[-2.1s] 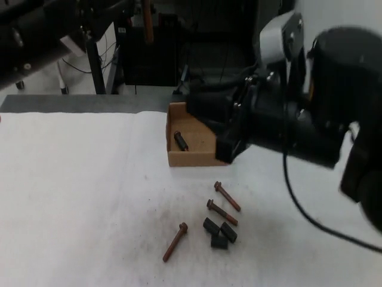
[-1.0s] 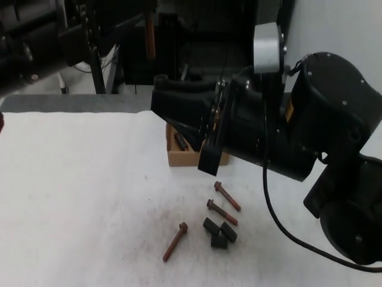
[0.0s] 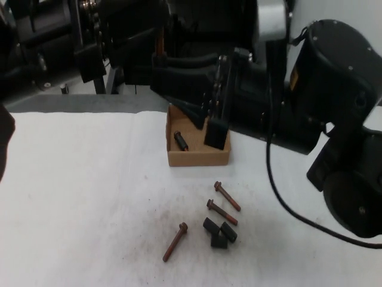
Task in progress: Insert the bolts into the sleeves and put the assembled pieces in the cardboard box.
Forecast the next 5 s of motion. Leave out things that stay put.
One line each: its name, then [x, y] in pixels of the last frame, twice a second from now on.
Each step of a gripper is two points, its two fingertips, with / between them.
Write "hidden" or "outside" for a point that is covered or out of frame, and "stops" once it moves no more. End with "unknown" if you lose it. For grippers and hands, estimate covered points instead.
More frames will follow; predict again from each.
rusty bolt: [160, 29] [168, 42] [172, 69] [193, 79] [221, 86] [213, 102] [208, 132] [205, 135] [202, 137] stops
black sleeve: [159, 68] [170, 55] [170, 57] [191, 69] [218, 79] [210, 97] [206, 128] [203, 131] [200, 134] stops
left gripper: [167, 13]/[160, 1] [172, 17]/[161, 5] [166, 21]/[149, 8] [138, 11]/[118, 2] [111, 75]/[97, 71] [104, 170]/[100, 183] [116, 200]/[110, 209] [145, 221]/[136, 219] [171, 236]/[156, 226] [188, 233]/[159, 227] [198, 246]/[169, 243]
right gripper: [152, 80]/[159, 63] [163, 64]/[170, 47] [163, 64]/[170, 48] [183, 77]/[191, 63] [210, 87]/[218, 77] [205, 102]/[213, 95] [215, 111]/[222, 105] [240, 65]/[248, 58] [279, 50]/[287, 41] [348, 146]/[356, 131] [329, 179]/[343, 161]

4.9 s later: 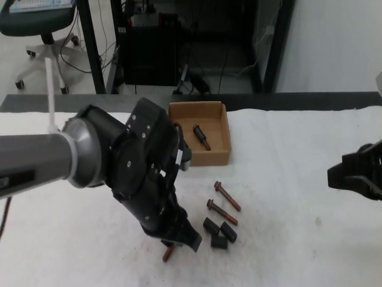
rusty bolt: [175, 242] [175, 242] [175, 242] [175, 242] [174, 241] [171, 234] [171, 212] [149, 193] [127, 173] [111, 166] [110, 182]
left gripper: [198, 246]/[169, 243] [199, 247]/[171, 243] [200, 247]/[172, 243] [201, 247]/[174, 243] [200, 249]/[173, 243] [199, 242]/[175, 234] [196, 215]/[171, 209] [167, 193]/[150, 185] [139, 170]/[128, 160] [120, 161]/[112, 151] [119, 178]/[111, 167]
right gripper: [329, 179]/[343, 161] [327, 179]/[343, 161] [326, 179]/[343, 160] [325, 179]/[343, 160] [325, 179]/[343, 160] [324, 178]/[343, 159] [312, 177]/[335, 160] [270, 182]/[293, 168] [228, 186]/[252, 177] [211, 194]/[231, 189] [207, 220]/[224, 210]

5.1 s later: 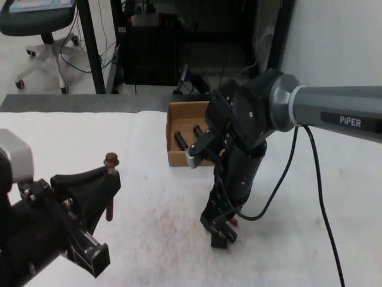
rusty bolt: [110, 187] [109, 193] [109, 196] [109, 199] [109, 200] [109, 201] [109, 201] [109, 191] [102, 102] [144, 52] [145, 36]
black sleeve: [211, 226] [211, 226] [211, 226] [211, 226] [211, 226] [212, 227] [212, 226] [213, 218] [183, 45] [192, 97] [161, 111]
left gripper: [119, 182]/[112, 172] [118, 188]/[110, 178] [118, 192]/[110, 181] [118, 195]/[110, 184] [118, 196]/[110, 184] [118, 197]/[110, 185] [118, 197]/[110, 185] [118, 188]/[110, 177] [107, 96]/[98, 85] [150, 48]/[141, 36] [153, 24]/[144, 13]
right gripper: [206, 225]/[223, 215] [201, 221]/[217, 209] [202, 223]/[217, 210] [202, 228]/[216, 213] [202, 242]/[215, 222] [202, 245]/[215, 224] [202, 245]/[214, 224] [201, 234]/[215, 216] [178, 51]/[183, 42] [186, 117]/[192, 100] [153, 132]/[160, 114]

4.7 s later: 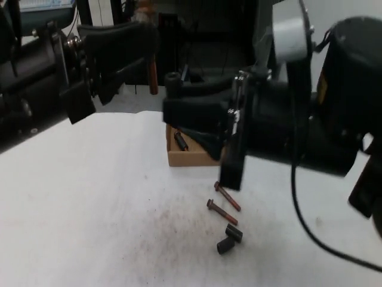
rusty bolt: hidden hidden hidden hidden hidden hidden hidden hidden [202, 137] [202, 137] [194, 142]
black sleeve: hidden hidden hidden hidden hidden hidden hidden hidden [200, 134] [200, 134] [193, 139]
rusty bolt: [149, 46] [143, 29] [145, 29] [146, 38] [148, 50] [149, 75] [151, 99] [180, 127] [209, 87] [198, 114] [203, 126]
black sleeve: [173, 88] [153, 126] [152, 93] [151, 93] [151, 93] [150, 95] [150, 98] [178, 118] [207, 80] [197, 109] [202, 121]
left gripper: [157, 39]/[147, 27] [150, 14]/[141, 3] [151, 14]/[142, 3] [153, 28]/[144, 16] [154, 40]/[145, 28] [154, 49]/[143, 33] [153, 59]/[140, 39] [126, 24]/[117, 10] [127, 57]/[124, 35] [124, 115]/[120, 108] [123, 120]/[118, 113]
right gripper: [165, 112]/[172, 92] [145, 146]/[152, 129] [141, 112]/[150, 96] [141, 112]/[150, 96] [141, 113]/[150, 96] [141, 114]/[150, 97] [140, 115]/[149, 99] [171, 131]/[178, 119] [201, 83]/[209, 75] [193, 115]/[202, 109] [197, 123]/[206, 118]

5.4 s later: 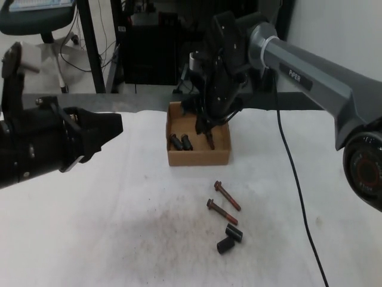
left gripper: [122, 124]/[117, 117] [118, 127]/[113, 120] [97, 142]/[93, 132] [95, 149]/[91, 139] [92, 155]/[89, 146] [91, 158]/[88, 149] [91, 158]/[88, 149] [91, 159]/[88, 151] [92, 163]/[89, 155] [93, 169]/[89, 160] [94, 178]/[90, 169]
right gripper: [200, 130]/[209, 126] [208, 152]/[191, 129] [223, 178]/[199, 166] [218, 193]/[208, 179] [214, 207]/[217, 192] [216, 219]/[222, 202] [222, 228]/[224, 209] [224, 235]/[225, 214] [222, 235]/[224, 212] [219, 231]/[222, 208] [217, 228]/[222, 204]

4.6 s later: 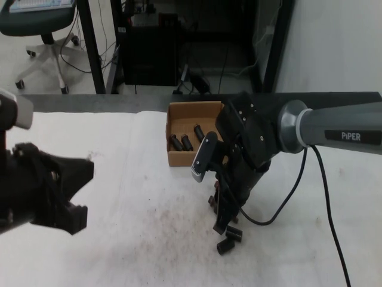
black sleeve: [226, 245] [226, 245] [226, 245] [226, 245] [226, 245] [226, 245] [226, 245] [226, 245] [226, 245] [229, 253] [230, 255]
rusty bolt: [223, 210] [224, 207] [259, 118] [293, 29] [329, 30] [351, 46] [353, 51] [356, 56] [357, 59] stops
left gripper: [93, 170]/[89, 161] [94, 179]/[90, 171] [138, 177]/[134, 168] [183, 174]/[179, 165] [218, 199]/[205, 184] [236, 222]/[218, 202] [233, 230]/[218, 212] [231, 238]/[217, 222] [231, 244]/[219, 228] [233, 250]/[222, 227] [236, 248]/[225, 221]
right gripper: [218, 230]/[222, 207] [216, 227]/[221, 204] [251, 124]/[257, 111] [286, 21]/[293, 19] [320, 19]/[327, 12] [342, 35]/[348, 24] [344, 40]/[350, 29] [346, 45]/[352, 33] [347, 48]/[353, 36] stops

